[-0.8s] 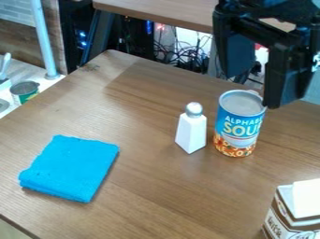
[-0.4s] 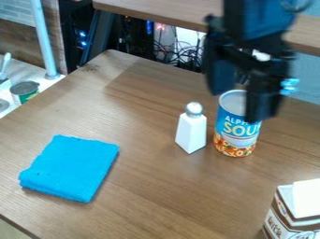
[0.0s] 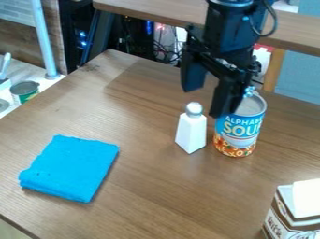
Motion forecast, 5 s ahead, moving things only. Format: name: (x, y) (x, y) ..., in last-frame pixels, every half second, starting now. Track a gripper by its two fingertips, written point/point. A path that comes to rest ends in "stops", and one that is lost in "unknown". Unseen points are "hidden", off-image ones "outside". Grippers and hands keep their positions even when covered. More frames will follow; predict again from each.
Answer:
white salt shaker: (191, 128) (191, 128) (191, 128) (191, 128) (191, 128) (193, 119) (195, 110) (214, 119) (243, 175) (251, 208) (253, 231)
black robot gripper: (193, 90)/(221, 116) (181, 94)/(205, 119) (174, 99)/(195, 122) (174, 105)/(196, 125) (175, 110)/(197, 128) (180, 103)/(201, 118) (185, 96)/(204, 109) (204, 104)/(224, 119) (234, 154)/(254, 178) (244, 187)/(263, 216) (245, 213)/(265, 237)

